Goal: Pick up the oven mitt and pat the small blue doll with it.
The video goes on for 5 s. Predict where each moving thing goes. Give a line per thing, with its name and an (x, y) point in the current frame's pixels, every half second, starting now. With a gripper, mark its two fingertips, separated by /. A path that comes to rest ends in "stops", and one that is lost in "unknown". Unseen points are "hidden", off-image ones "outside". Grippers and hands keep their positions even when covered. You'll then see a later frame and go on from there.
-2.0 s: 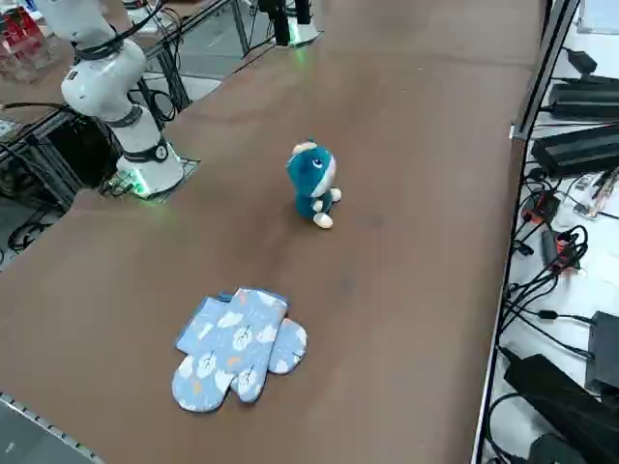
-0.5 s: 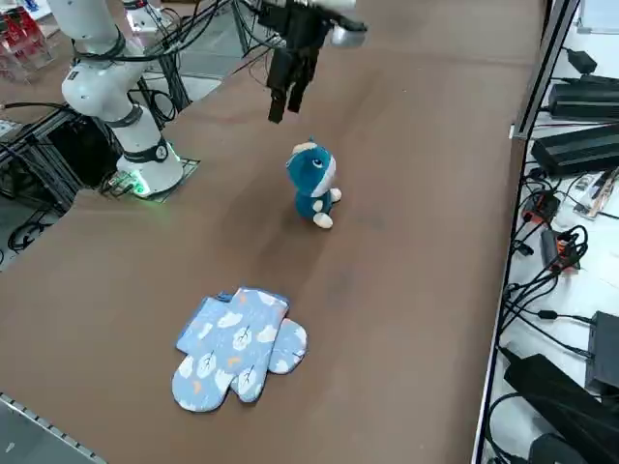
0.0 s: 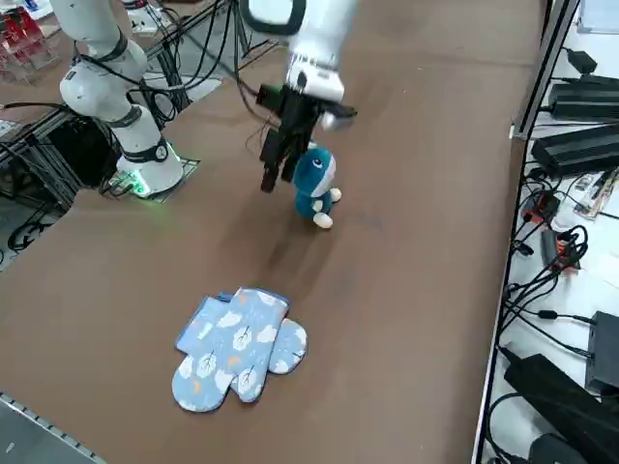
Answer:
blue patterned oven mitt: (233, 350) (233, 350) (233, 350) (233, 350) (233, 350) (233, 350) (233, 351) (238, 351) (248, 350) (261, 292) (274, 235)
gripper: (265, 191)/(285, 182) (254, 249)/(273, 236) (255, 278)/(272, 266) (250, 298)/(265, 285) (253, 305)/(265, 293) (253, 307)/(266, 297) (254, 313)/(263, 305) (259, 314)/(260, 313) (268, 311)/(269, 310) (258, 281)/(259, 280) (269, 209)/(269, 209)

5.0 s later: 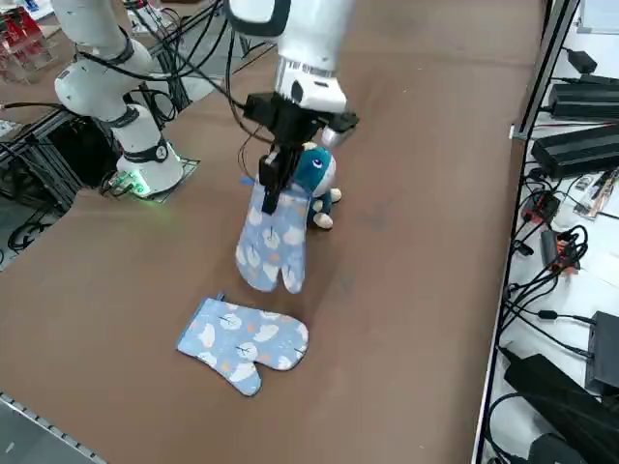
blue patterned oven mitt: (274, 235) (287, 212) (300, 188) (305, 177) (302, 177) (299, 178) (299, 178) (300, 178) (301, 178) (314, 177) (328, 176)
gripper: (269, 209)/(269, 209) (270, 172)/(270, 172) (294, 162)/(294, 161) (324, 160)/(325, 160) (317, 159)/(318, 158) (301, 151)/(302, 150) (320, 148)/(321, 147) (330, 154)/(331, 153) (302, 149)/(303, 149) (304, 145)/(305, 144) (328, 148)/(328, 148)

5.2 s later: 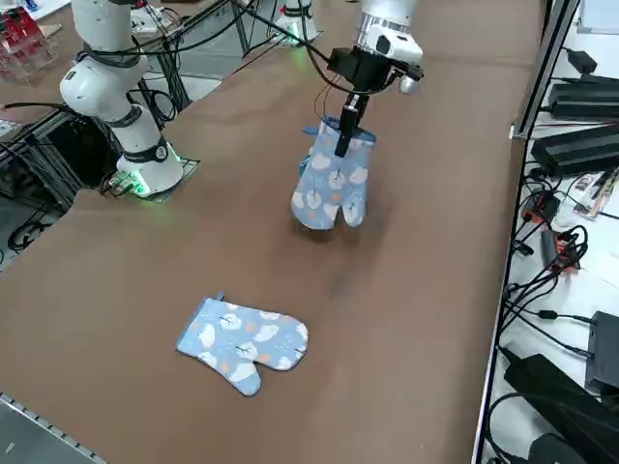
blue patterned oven mitt: (335, 176) (307, 212) (279, 249) (250, 294) (227, 335) (228, 336) (229, 337) (231, 339) stops
gripper: (339, 153)/(340, 153) (322, 176)/(322, 176) (281, 215)/(282, 214) (257, 262)/(258, 261) (226, 311)/(227, 310) (222, 319)/(222, 319) (237, 308)/(237, 307) (258, 300)/(256, 295) (283, 281)/(279, 268) (307, 222)/(307, 208) (317, 150)/(327, 131)

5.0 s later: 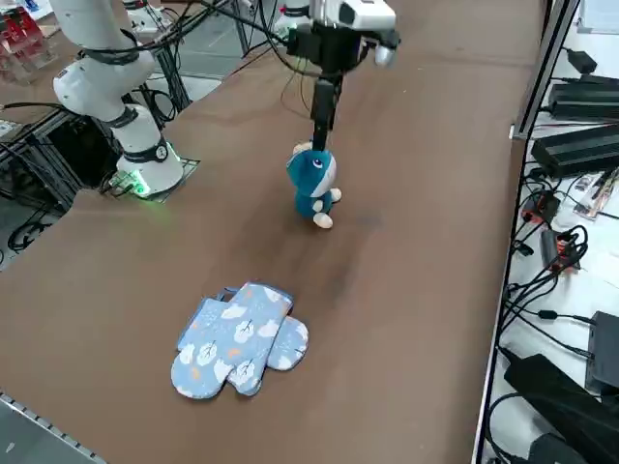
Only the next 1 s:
gripper: (317, 150)/(327, 131) (315, 98)/(327, 76) (299, 73)/(312, 51)

